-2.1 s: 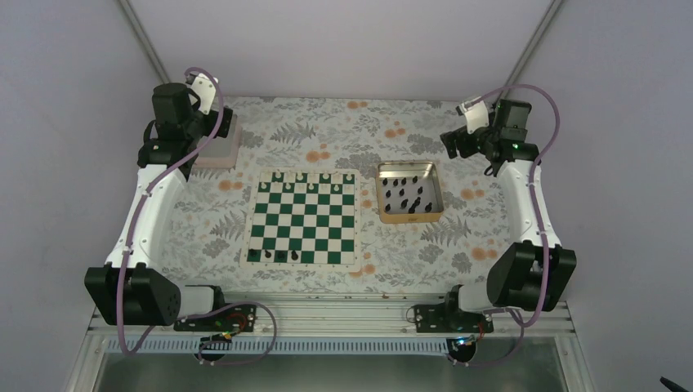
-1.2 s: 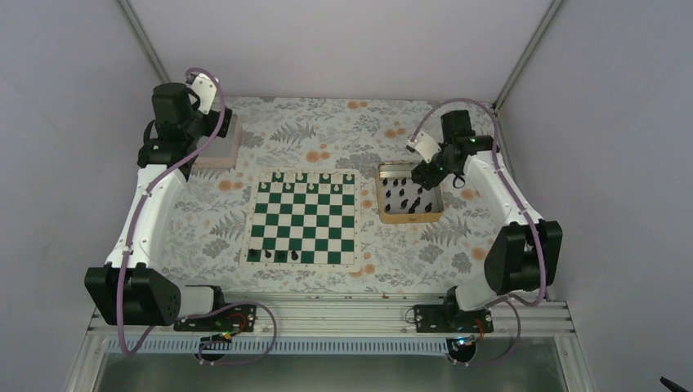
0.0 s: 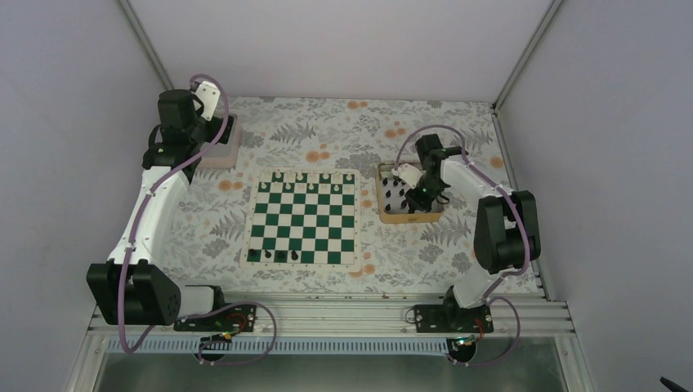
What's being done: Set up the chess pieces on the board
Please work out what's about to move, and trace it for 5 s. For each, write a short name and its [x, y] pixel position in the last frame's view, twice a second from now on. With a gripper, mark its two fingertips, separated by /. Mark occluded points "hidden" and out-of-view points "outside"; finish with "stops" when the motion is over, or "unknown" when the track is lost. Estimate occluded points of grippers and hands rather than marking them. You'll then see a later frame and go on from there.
black chess piece: [412, 209] [412, 209] [410, 204] [408, 197] hidden hidden hidden [306, 254] stops
robot's right gripper: [411, 208]/[416, 202] [411, 208]/[415, 203] [412, 206]/[415, 204] [395, 182]/[397, 179] [342, 222]/[342, 218] [311, 244]/[311, 241] [306, 251]/[306, 247] stops

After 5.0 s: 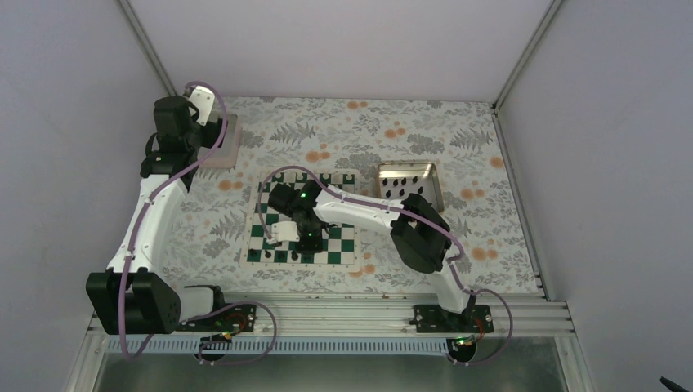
robot's right gripper: [306, 256]/[306, 246] [310, 229]/[311, 214] [394, 173]/[400, 166] [399, 179]/[403, 174] [407, 190]/[412, 185] [407, 200]/[412, 194] [407, 200]/[412, 192] [406, 202]/[410, 195] [405, 205]/[409, 199] [406, 201]/[407, 199] [393, 186]/[394, 185]

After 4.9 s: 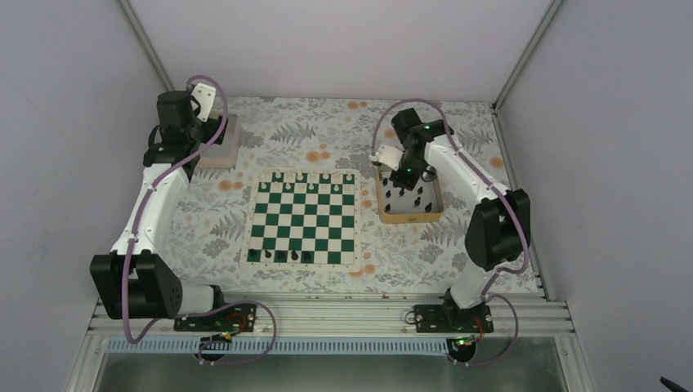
robot's right gripper: [398, 185]/[399, 183] [363, 207]/[364, 205] [343, 242]/[343, 240] [338, 256]/[338, 255] [336, 256]/[336, 255] [336, 256]/[336, 254] [336, 260]/[337, 250] [382, 190]/[388, 181] [421, 192]/[427, 186] [419, 197]/[425, 191] [417, 199]/[423, 194]

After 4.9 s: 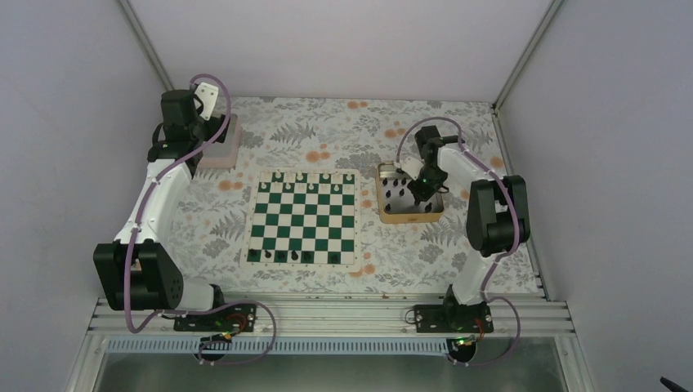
black chess piece: [417, 201] [417, 201] [417, 201] hidden hidden hidden [346, 254] stops
robot's right gripper: [417, 199]/[423, 194] [417, 201]/[422, 196] [417, 200]/[419, 197] [395, 185]/[397, 183] [360, 217]/[361, 214] [349, 241]/[350, 238] [346, 253]/[347, 250] [347, 256]/[347, 253] [347, 259]/[348, 252] [349, 247]/[350, 236] [424, 190]/[430, 184]

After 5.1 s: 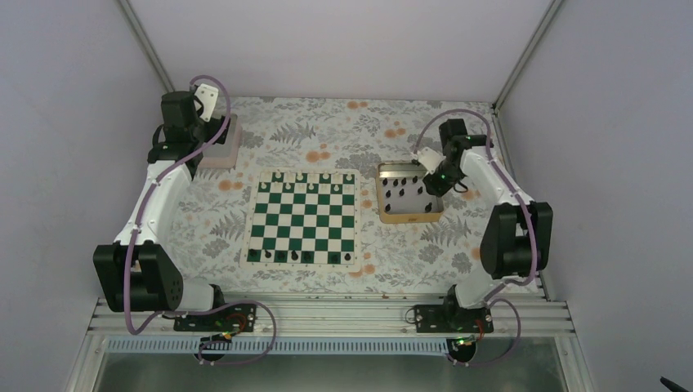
black chess piece: [428, 207] [428, 207] hidden hidden hidden hidden hidden [319, 258] stops
robot's right gripper: [428, 192]/[434, 187] [428, 207]/[434, 202] [429, 207]/[434, 202] [427, 196]/[429, 194] [356, 200]/[357, 196] [330, 239]/[330, 235] [321, 252]/[321, 248] [319, 257]/[318, 253] [319, 256]/[319, 252] [320, 258]/[320, 250] [316, 240]/[317, 229]

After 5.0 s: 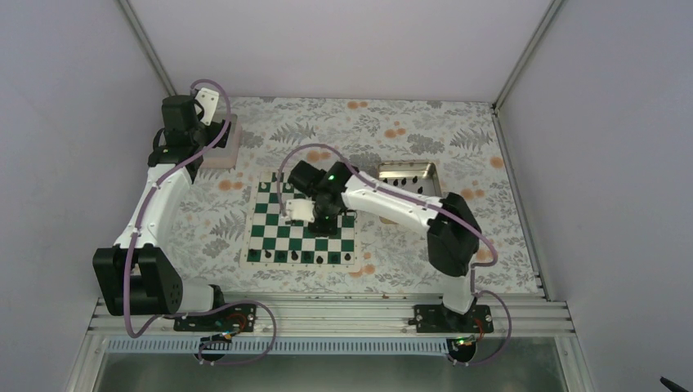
robot's left gripper: [186, 109]/[222, 121] [186, 109]/[222, 121] [186, 109]/[222, 121] [186, 109]/[222, 121] [186, 109]/[223, 121] [186, 111]/[223, 122] [186, 110]/[223, 122] [183, 110]/[220, 122] [166, 115]/[204, 124] stops
robot's right gripper: [317, 236]/[317, 226] [322, 248]/[322, 239] [382, 184]/[388, 177] [392, 190]/[396, 185] [390, 191]/[394, 187] [387, 192]/[389, 189] [388, 192]/[389, 190] [365, 173]/[366, 171] [298, 192]/[298, 190] [269, 228]/[269, 226] [259, 234]/[258, 232]

